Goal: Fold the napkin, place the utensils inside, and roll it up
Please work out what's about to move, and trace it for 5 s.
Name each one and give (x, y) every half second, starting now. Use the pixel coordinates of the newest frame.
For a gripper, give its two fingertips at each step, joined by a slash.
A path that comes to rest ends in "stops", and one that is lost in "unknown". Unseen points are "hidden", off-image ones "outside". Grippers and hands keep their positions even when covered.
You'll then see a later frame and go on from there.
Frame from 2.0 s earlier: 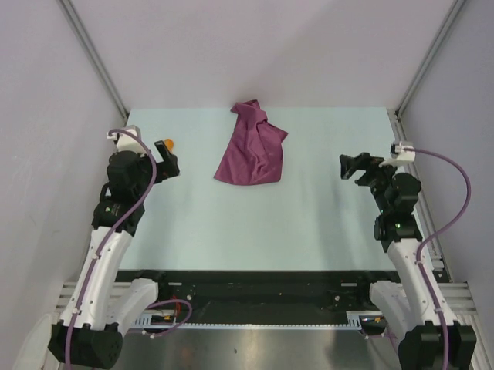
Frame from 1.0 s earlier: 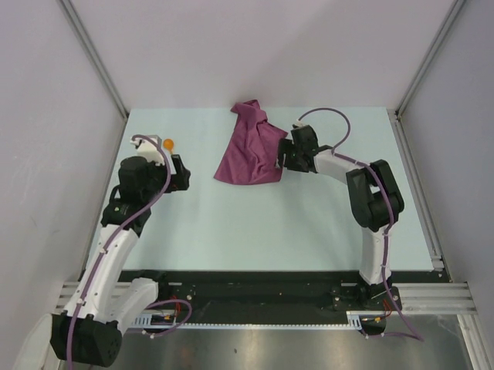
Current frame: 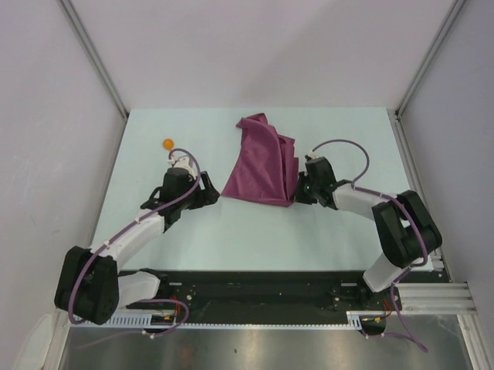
maroon cloth napkin: (263, 165) (268, 179) (268, 180) (262, 179) (256, 179) stops
robot's left gripper: (200, 198)/(218, 194) (214, 207)/(228, 204) (222, 208)/(232, 206) (227, 208)/(227, 208) (201, 199)/(201, 199) (195, 201)/(195, 201) (195, 201)/(195, 201) (195, 202)/(195, 202) (195, 200)/(195, 200) (195, 200)/(195, 200) (192, 190)/(192, 190)
robot's right gripper: (291, 198)/(291, 198) (294, 215)/(294, 215) (292, 216)/(292, 216) (292, 216)/(293, 216) (306, 183)/(318, 188) (299, 189)/(309, 193) (298, 181)/(308, 185) (296, 180)/(307, 182) (296, 183)/(308, 184) (302, 186)/(304, 186) (313, 193)/(313, 193)

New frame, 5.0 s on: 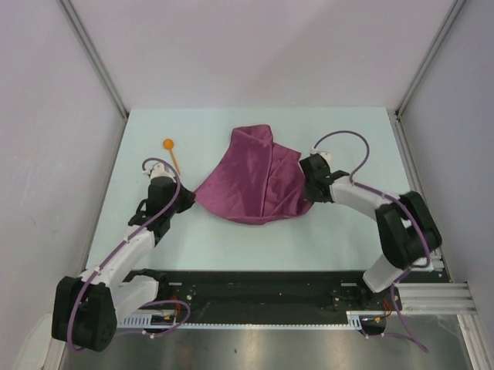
maroon cloth napkin: (255, 180) (257, 157) (255, 163) (263, 159) (260, 146) (259, 164) (264, 197) stops
robot's left gripper: (193, 194)/(193, 194) (173, 140)/(173, 140) (147, 101)/(147, 101) (175, 108)/(175, 108) (142, 103)/(142, 103) (142, 97)/(142, 97) (197, 136)/(208, 133) (179, 109)/(203, 100) (163, 127)/(191, 122) (140, 169)/(167, 162) (128, 168)/(156, 158)
robot's right gripper: (311, 197)/(311, 197) (339, 150)/(339, 150) (364, 110)/(364, 110) (353, 103)/(353, 103) (377, 106)/(377, 106) (361, 89)/(361, 89) (320, 118)/(332, 120) (320, 119)/(340, 124) (273, 185)/(292, 180) (212, 242)/(223, 229) (195, 263)/(202, 250)

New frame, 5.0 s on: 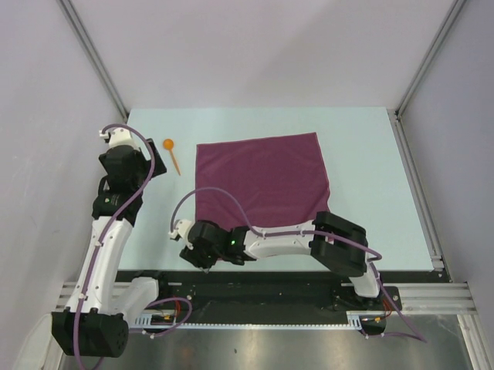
maroon cloth napkin: (263, 197) (263, 197) (263, 197) (263, 196) (268, 192) (274, 187) (279, 182) (284, 177) (285, 175) stops
robot's right gripper: (196, 264)/(202, 252) (195, 264)/(201, 252) (197, 262)/(202, 252) (200, 254)/(200, 254) (231, 199)/(231, 199) (264, 174)/(264, 174) (279, 157)/(279, 157) (290, 152)/(290, 152) (299, 143)/(299, 143) (301, 140)/(301, 140) (308, 138)/(308, 138)

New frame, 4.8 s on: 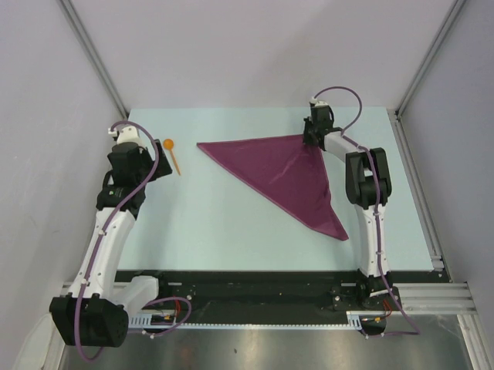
robot's right gripper: (307, 139)/(307, 139) (308, 135)/(308, 135) (310, 134)/(310, 134) (313, 134)/(313, 134) (307, 132)/(320, 135) (322, 152)/(341, 157) (341, 212)/(357, 220) (340, 224)/(351, 229) (341, 230)/(343, 231) (339, 233)/(339, 233) (341, 236)/(341, 236)

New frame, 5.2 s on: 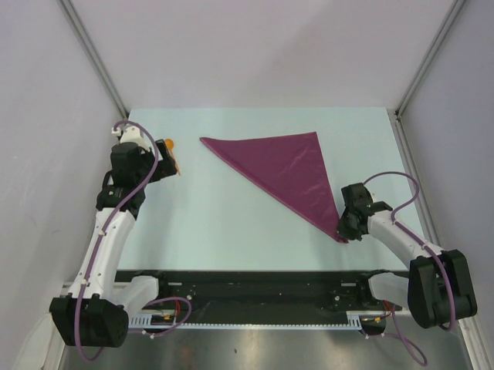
orange plastic spoon: (171, 155) (171, 155) (171, 155) (171, 155) (171, 155) (171, 155) (171, 156) (183, 165) (243, 167) (269, 172) (271, 177)
robot's left gripper: (146, 168)/(172, 160) (145, 168)/(172, 160) (144, 172)/(169, 164) (162, 162)/(182, 156) (166, 163)/(179, 156) (169, 161)/(177, 156) (173, 158)/(173, 158) (178, 168)/(178, 168) (248, 168)/(248, 168) (268, 169)/(268, 169) (269, 174)/(269, 174)
robot's right gripper: (341, 236)/(341, 236) (343, 234)/(344, 235) (329, 197)/(343, 202) (313, 187)/(325, 191) (310, 190)/(322, 192) (310, 190)/(321, 192) (310, 190)/(321, 192) (309, 191)/(320, 194) (314, 191)/(325, 194) (320, 191)/(332, 194) (320, 192)/(332, 194)

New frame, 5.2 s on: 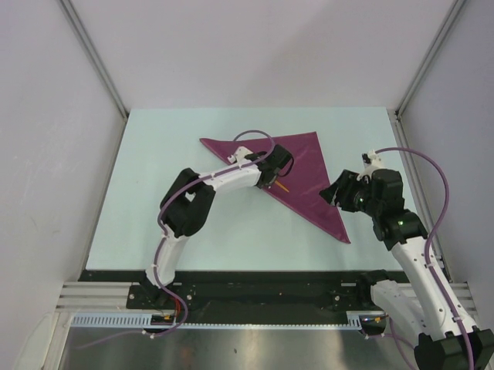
robot's left gripper: (270, 177)/(270, 177) (273, 180)/(273, 179) (273, 182)/(279, 172) (258, 161)/(278, 145) (185, 165)/(208, 158) (182, 176)/(206, 174) stops
robot's right gripper: (321, 192)/(332, 195) (322, 193)/(334, 196) (322, 194)/(334, 197) (323, 200)/(335, 204) (335, 221)/(347, 230) (341, 244)/(351, 255) (345, 237)/(353, 248) (345, 237)/(352, 246) (346, 238)/(350, 244) (349, 241)/(349, 241) (347, 236)/(347, 236)

